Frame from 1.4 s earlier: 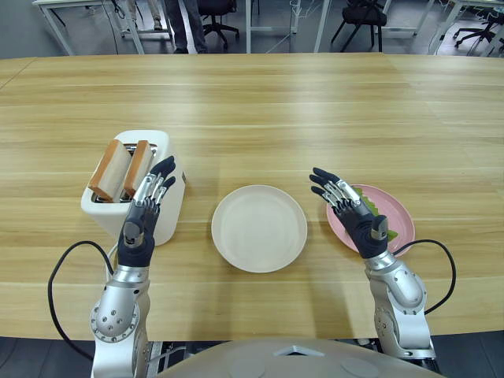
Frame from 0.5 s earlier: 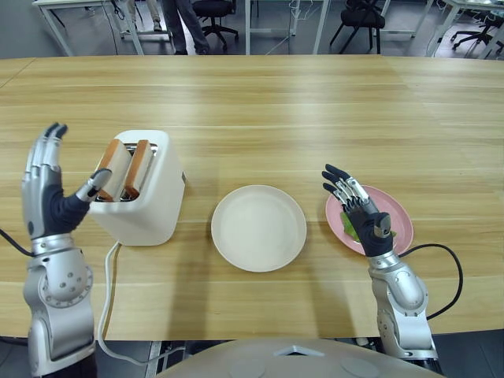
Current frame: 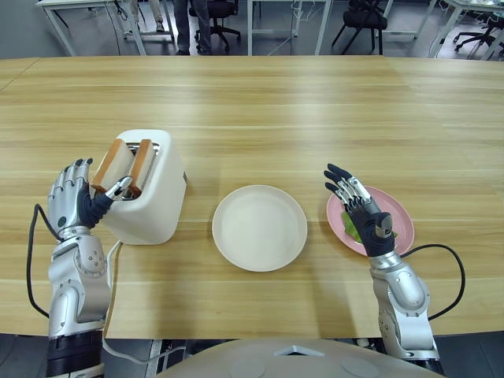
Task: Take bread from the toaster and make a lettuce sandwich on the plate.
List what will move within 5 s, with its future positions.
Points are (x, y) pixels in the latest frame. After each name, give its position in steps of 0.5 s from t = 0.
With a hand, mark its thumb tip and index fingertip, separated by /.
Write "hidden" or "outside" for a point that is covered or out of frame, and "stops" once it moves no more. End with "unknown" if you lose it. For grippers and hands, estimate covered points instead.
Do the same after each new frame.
white bread slice: (113, 174) (114, 170) (114, 165) (115, 161) (105, 130) (94, 99) (175, 144) (256, 189) (254, 197) (257, 231) (254, 238)
green lettuce leaf: (367, 218) (369, 219) (370, 219) (372, 220) (372, 220) (372, 220) (372, 218) (373, 217) (373, 215) stops
left robot hand: (129, 179)/(90, 160) (123, 174)/(91, 156) (117, 169)/(92, 152) (110, 164)/(94, 148) (87, 123)/(59, 113) (63, 83)/(24, 77) (154, 127)/(126, 119) (246, 172)/(228, 161) (246, 182)/(231, 170) (254, 210)/(240, 199) (257, 208)/(242, 194)
right robot hand: (386, 216)/(328, 165) (386, 215)/(327, 165) (385, 215)/(327, 165) (385, 215)/(327, 165) (378, 218)/(354, 172) (371, 221)/(380, 180) (377, 223)/(379, 192) (383, 224)/(377, 205) (376, 206)/(366, 194) (376, 185)/(365, 161) (370, 232)/(374, 197)

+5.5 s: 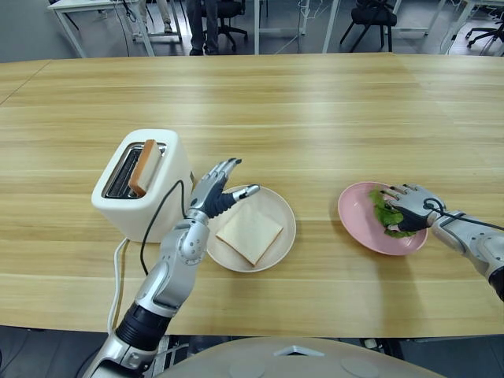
white bread slice: (145, 170) (145, 170) (145, 170) (145, 170) (146, 168) (148, 156) (173, 158) (230, 197) (251, 224) (251, 228) (249, 232)
green lettuce leaf: (393, 213) (342, 207) (291, 200) (252, 206) (241, 227) (244, 238) stops
left robot hand: (259, 187)/(240, 161) (218, 185)/(190, 158) (177, 183)/(140, 155) (156, 180)/(119, 154) (158, 173)/(134, 155) (150, 156)/(134, 141) (169, 154)/(153, 137) (221, 189)/(211, 175) (241, 213)/(232, 202) (242, 216)/(233, 206) (234, 210)/(222, 192)
right robot hand: (388, 228)/(384, 201) (342, 214)/(334, 190) (296, 201)/(284, 179) (258, 202)/(243, 183) (248, 235)/(231, 208) (256, 258)/(238, 215) (272, 257)/(252, 205) (306, 279)/(278, 206) (306, 313)/(266, 240) (282, 303)/(253, 248) (274, 293)/(247, 248)

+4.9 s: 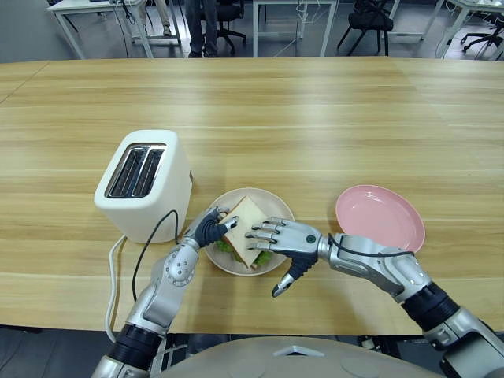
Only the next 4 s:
white bread slice: (250, 234) (252, 240) (252, 240) (252, 240) (252, 235) (254, 209) (254, 185) (254, 175) (255, 175)
white bread slice: (249, 232) (248, 235) (249, 235) (249, 235) (249, 229) (250, 201) (250, 177) (252, 167) (254, 167)
green lettuce leaf: (245, 241) (247, 244) (248, 244) (249, 244) (249, 238) (251, 208) (253, 183) (255, 173) (256, 173)
beige plate: (249, 232) (252, 235) (252, 235) (252, 235) (252, 229) (252, 201) (252, 178) (254, 169) (255, 169)
left robot hand: (237, 219)/(228, 209) (223, 174)/(195, 123) (219, 223)/(211, 191) (214, 272)/(222, 255) (213, 299)/(222, 282) (236, 255)/(243, 240) (241, 222)/(246, 210) (225, 219)/(238, 177) (117, 224)/(179, 148)
right robot hand: (274, 295)/(247, 247) (273, 288)/(250, 250) (285, 292)/(267, 268) (294, 300)/(280, 288) (288, 308)/(274, 296) (275, 257)/(264, 246) (276, 222)/(267, 212) (323, 174)/(312, 153) (430, 165)/(374, 127)

